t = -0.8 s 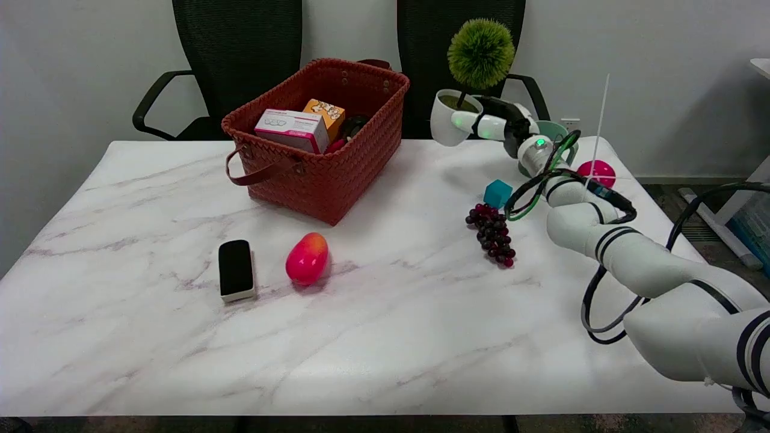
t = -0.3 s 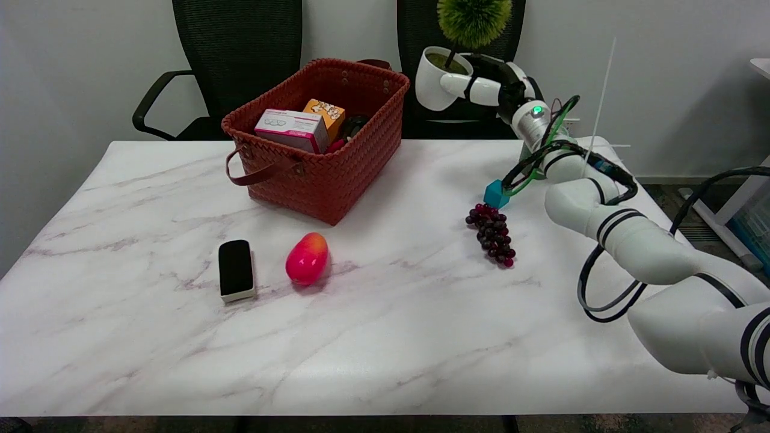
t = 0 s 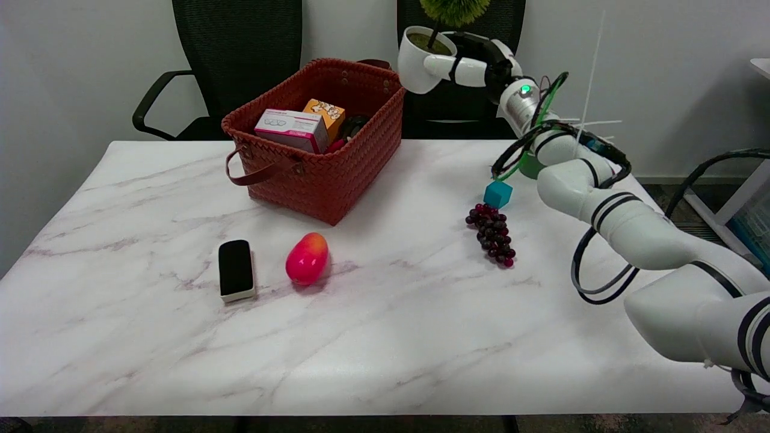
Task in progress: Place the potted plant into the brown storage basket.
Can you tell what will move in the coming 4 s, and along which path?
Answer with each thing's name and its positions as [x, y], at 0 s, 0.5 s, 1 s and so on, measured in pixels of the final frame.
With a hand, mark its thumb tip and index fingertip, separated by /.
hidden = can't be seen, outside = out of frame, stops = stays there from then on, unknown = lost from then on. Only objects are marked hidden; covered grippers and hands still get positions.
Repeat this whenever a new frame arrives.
green plant in white pot: [439, 26] [381, 8] [327, 16] [320, 39] [314, 60] [308, 83] [293, 120] [295, 126] [295, 126]
five-fingered robot hand: [425, 63]/[438, 36] [375, 41]/[385, 11] [325, 51]/[330, 22] [319, 79]/[324, 49] [315, 103]/[321, 73] [320, 113]/[324, 80] [327, 119]/[329, 82] [340, 114]/[347, 62] [374, 89]/[396, 12]

